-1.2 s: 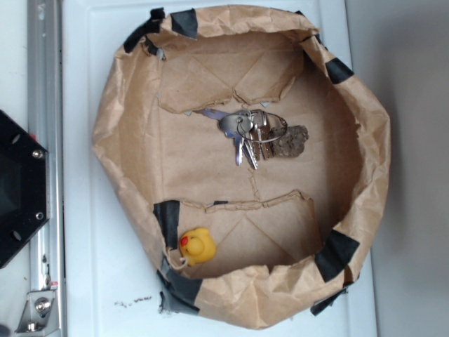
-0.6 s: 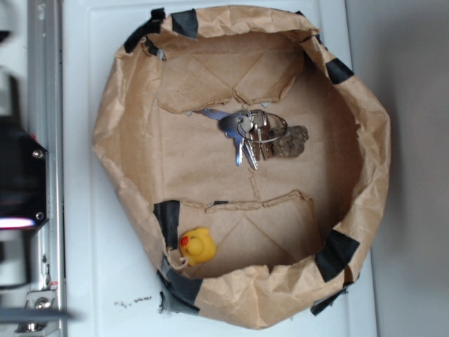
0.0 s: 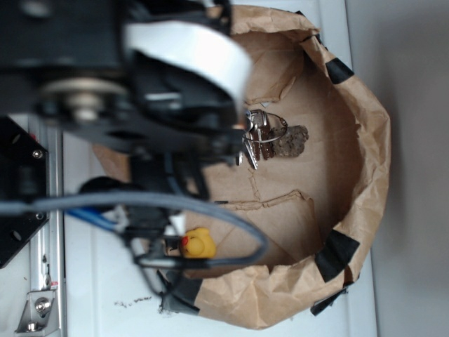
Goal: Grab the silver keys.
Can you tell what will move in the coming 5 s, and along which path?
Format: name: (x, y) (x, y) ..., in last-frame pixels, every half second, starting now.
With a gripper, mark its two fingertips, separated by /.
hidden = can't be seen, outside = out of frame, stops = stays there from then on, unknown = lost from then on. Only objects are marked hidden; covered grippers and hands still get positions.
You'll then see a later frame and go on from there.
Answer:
black robot gripper: (172, 63)/(160, 221) (229, 84)/(217, 223) (255, 92)/(246, 217) (266, 98)/(256, 212) (269, 100)/(257, 208) (267, 93)/(254, 191) (272, 86)/(259, 180) (269, 91)/(257, 171) (261, 109)/(253, 156) (258, 124)/(254, 143) (263, 126)/(260, 144)

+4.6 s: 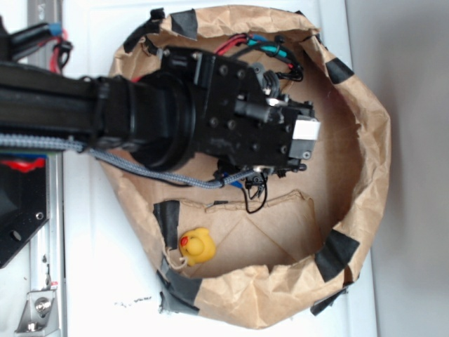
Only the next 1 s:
black robot gripper: (257, 125)/(254, 142) (265, 127)/(262, 145) (272, 128)/(269, 148)

